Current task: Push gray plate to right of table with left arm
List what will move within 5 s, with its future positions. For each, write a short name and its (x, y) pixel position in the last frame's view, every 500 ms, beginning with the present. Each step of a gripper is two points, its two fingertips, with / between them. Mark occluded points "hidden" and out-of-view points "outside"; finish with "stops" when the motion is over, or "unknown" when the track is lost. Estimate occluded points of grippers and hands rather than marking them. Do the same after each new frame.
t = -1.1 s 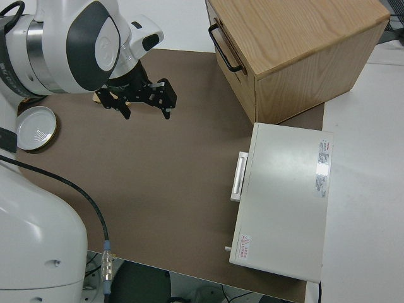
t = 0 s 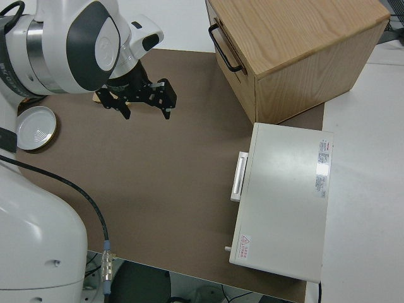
gray plate: (35, 128) (35, 128) (35, 128) (35, 128) (35, 128) (35, 128) (34, 131) (33, 134) (39, 137) (46, 139) (54, 141)
left gripper: outside outside outside outside outside (21, 136)/(19, 139) (19, 136)/(18, 138) (18, 135)/(16, 137) (23, 136)/(22, 138) (31, 138)/(29, 140) (38, 140)/(36, 142)

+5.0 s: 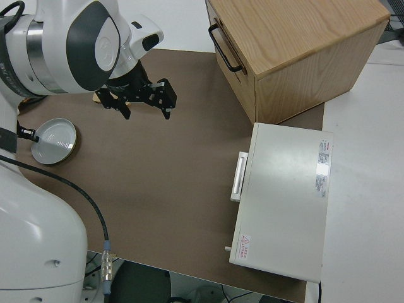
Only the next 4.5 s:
gray plate: (54, 141) (72, 151) (91, 160) (108, 164) (125, 167) (128, 168) stops
left gripper: (38, 140)/(36, 142) (55, 149)/(53, 152) (72, 159)/(70, 162) (88, 164)/(86, 166) (105, 169)/(103, 171) (108, 167)/(105, 170) (111, 164)/(106, 168) (82, 155)/(73, 158) (42, 143)/(29, 145) outside

